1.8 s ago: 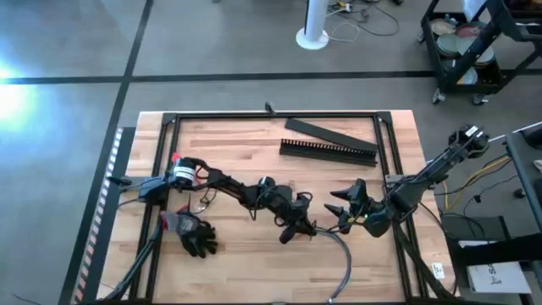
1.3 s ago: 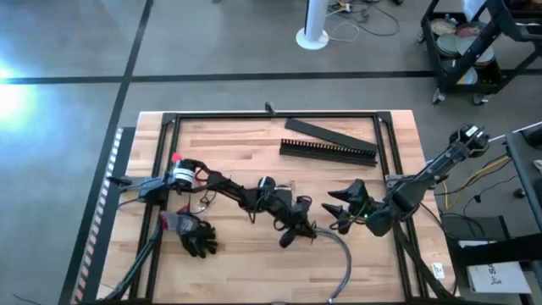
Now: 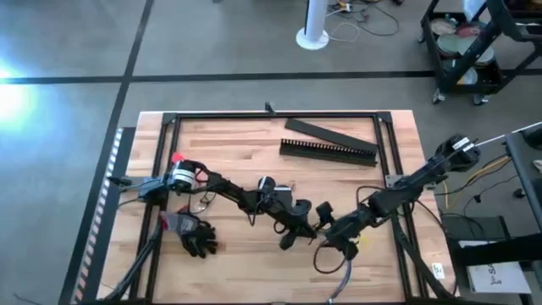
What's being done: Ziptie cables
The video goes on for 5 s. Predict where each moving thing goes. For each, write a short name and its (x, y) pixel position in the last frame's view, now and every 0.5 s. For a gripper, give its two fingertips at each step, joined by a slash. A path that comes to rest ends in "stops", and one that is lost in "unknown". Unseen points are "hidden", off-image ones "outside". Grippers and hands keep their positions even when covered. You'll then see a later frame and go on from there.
black zip tie: (317, 232) (316, 232) (315, 231) (315, 231) (314, 231) (311, 229) (307, 228) (305, 228) (304, 228) (300, 228) (296, 229)
left gripper: (318, 236)/(315, 238) (318, 235)/(315, 238) (318, 235)/(315, 237) (318, 235)/(315, 237) (315, 232)/(314, 236) (309, 226)/(311, 235) (308, 222)/(311, 233) (309, 221)/(312, 232) (310, 224)/(312, 229) (302, 227)/(303, 229) (288, 230)/(289, 232)
right gripper: (313, 227)/(321, 243) (310, 229)/(317, 240) (308, 231)/(314, 238) (308, 232)/(313, 237) (309, 231)/(313, 236) (310, 229)/(313, 233) (310, 225)/(312, 229) stops

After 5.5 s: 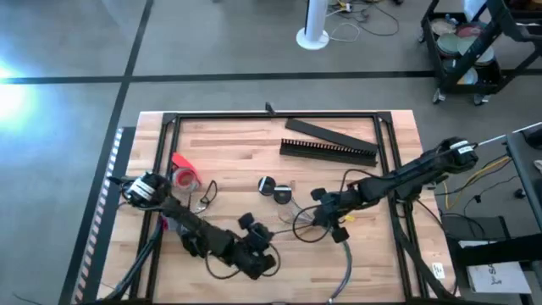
black zip tie: (291, 230) (288, 233) (287, 233) (287, 233) (288, 235) (290, 238) (292, 242) (296, 242) stops
left gripper: (274, 233)/(275, 235) (248, 229)/(249, 232) (248, 226)/(250, 228) (281, 219)/(284, 227) (302, 216)/(305, 225) (306, 216)/(309, 223) (311, 217)/(313, 221) (303, 224)/(306, 227) (299, 226)/(303, 229) (298, 228)/(302, 230) (297, 230)/(301, 233)
right gripper: (311, 222)/(313, 225) (315, 220)/(317, 224) (315, 218)/(317, 222) (314, 218)/(316, 221) (314, 218)/(316, 221) (314, 219)/(316, 222) (314, 219)/(316, 223) (313, 217)/(315, 221) (319, 215)/(321, 218) stops

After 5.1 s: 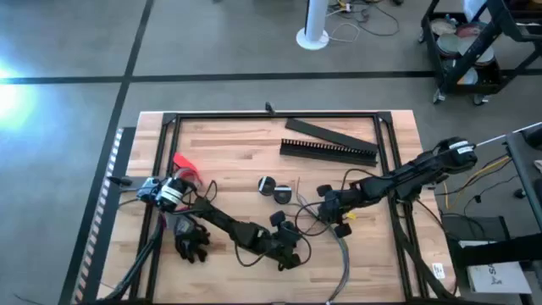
black zip tie: (299, 241) (296, 239) (292, 237) (289, 236) (288, 235) (291, 234) stops
left gripper: (297, 230)/(301, 233) (292, 230)/(296, 233) (290, 229)/(294, 234) (302, 223)/(308, 232) (313, 213)/(319, 224) (312, 213)/(318, 224) (312, 213)/(318, 224) (311, 214)/(317, 224) (311, 215)/(317, 224) (314, 213)/(319, 220) (313, 213)/(317, 219)

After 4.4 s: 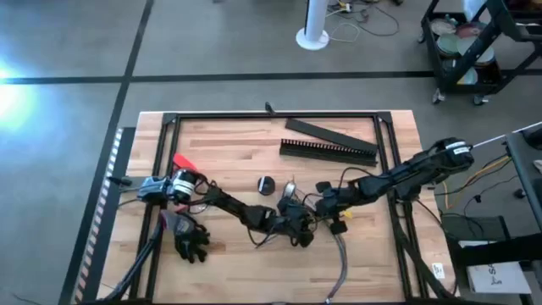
bundle of cables: (333, 234) (333, 234) (333, 234) (333, 234) (333, 234) (334, 233) (334, 233) (333, 234) (331, 234) (332, 233) (339, 210)
black zip tie: (289, 230) (290, 230) (291, 230) (292, 231) (292, 231) (294, 231) (293, 231) (291, 232) (292, 234) (294, 237) (314, 213)
left gripper: (314, 213)/(319, 220) (314, 213)/(318, 219) (312, 215)/(314, 219) (309, 220)/(312, 223) (309, 219)/(312, 222) (307, 221)/(309, 223) (294, 227)/(297, 231) (277, 235)/(281, 242) (278, 244)/(280, 252) (273, 250)/(274, 257) (263, 243)/(265, 249)
right gripper: (314, 213)/(316, 217) (314, 213)/(316, 217) (316, 213)/(318, 216) (316, 213)/(318, 216) (316, 213)/(318, 216) (318, 210)/(321, 216) (324, 210)/(327, 218) (333, 221)/(334, 232) (328, 274)/(331, 284) (318, 296)/(324, 303) (332, 236)/(335, 244)

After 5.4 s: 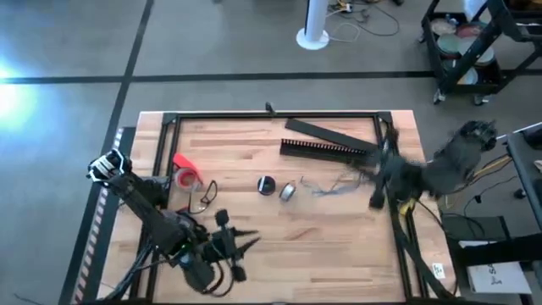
bundle of cables: (349, 180) (366, 159) (362, 169) (359, 179) (359, 182) (358, 183) (358, 184) (358, 184) (359, 185) (360, 184) (353, 194)
black zip tie: (340, 179) (366, 161) (356, 169) (351, 174) (350, 175) (350, 175) (350, 175) (350, 176) (351, 176) (353, 176) (349, 178)
black slotted cable duct: (328, 152) (328, 152) (328, 152) (328, 152) (328, 153) (328, 154) (327, 154) (324, 157) (319, 162) (306, 178) (301, 192)
black spool with white label: (267, 186) (267, 186) (267, 186) (267, 186) (267, 186) (267, 186) (267, 186) (267, 186) (267, 186) (262, 194) (258, 209)
spool of silver wire: (287, 191) (287, 191) (287, 191) (287, 191) (287, 191) (287, 191) (287, 191) (286, 193) (285, 194) (283, 200) (292, 214)
left gripper: (259, 231)/(261, 237) (275, 193)/(283, 191) (290, 156)/(294, 161) (302, 136)/(301, 146) (298, 137)/(296, 147) (297, 140)/(295, 149) (305, 144)/(303, 154) (310, 150)/(308, 160) (309, 157)/(308, 166) (301, 173)/(299, 182) (296, 187)/(294, 196)
right gripper: (354, 158)/(352, 167) (363, 133)/(363, 140) (355, 149)/(355, 155) (348, 158)/(349, 164) (347, 162)/(348, 167) (345, 164)/(347, 168) (344, 165)/(346, 169) (343, 166)/(345, 170) (342, 167)/(344, 172) (343, 156)/(345, 160) (335, 172)/(338, 176)

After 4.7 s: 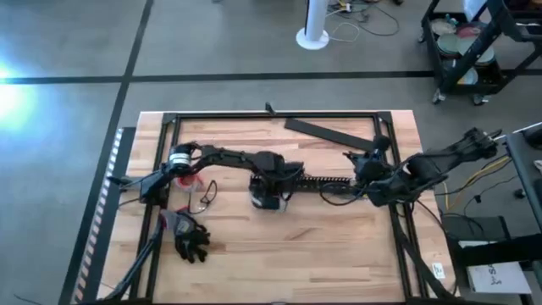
bundle of cables: (360, 185) (349, 200) (342, 212) (344, 215) (331, 213) (318, 211) (310, 210) (311, 210) (312, 210) (310, 208) (307, 205)
black zip tie: (354, 177) (346, 179) (341, 180) (345, 179) (334, 185) (323, 191) (311, 189) (312, 190) (313, 191) (316, 187) (321, 180)
black slotted cable duct: (301, 184) (301, 197) (300, 209) (298, 209) (298, 208) (298, 208) (297, 208) (297, 208) (296, 208) (292, 207) (284, 206)
black spool with white label: (259, 199) (257, 216) (255, 229) stops
spool of silver wire: (282, 203) (298, 221) (314, 235) (328, 236) (326, 236) (325, 236) (320, 236) (314, 236) (308, 236) stops
left gripper: (296, 179)/(295, 188) (296, 192)/(294, 201) (295, 203)/(293, 212) (291, 204)/(289, 213) (282, 205)/(281, 213) (274, 206)/(274, 213) (273, 205)/(273, 211) (272, 205)/(272, 211) (271, 205)/(271, 211) (266, 205)/(266, 211) (256, 205)/(256, 212)
right gripper: (342, 152)/(345, 156) (331, 185)/(333, 189) (324, 211)/(326, 216) (328, 210)/(330, 214) (300, 208)/(302, 212) (273, 206)/(274, 210) (257, 203)/(258, 208) (259, 203)/(259, 208) (259, 203)/(260, 208) (270, 202)/(271, 207) (291, 199)/(292, 204)

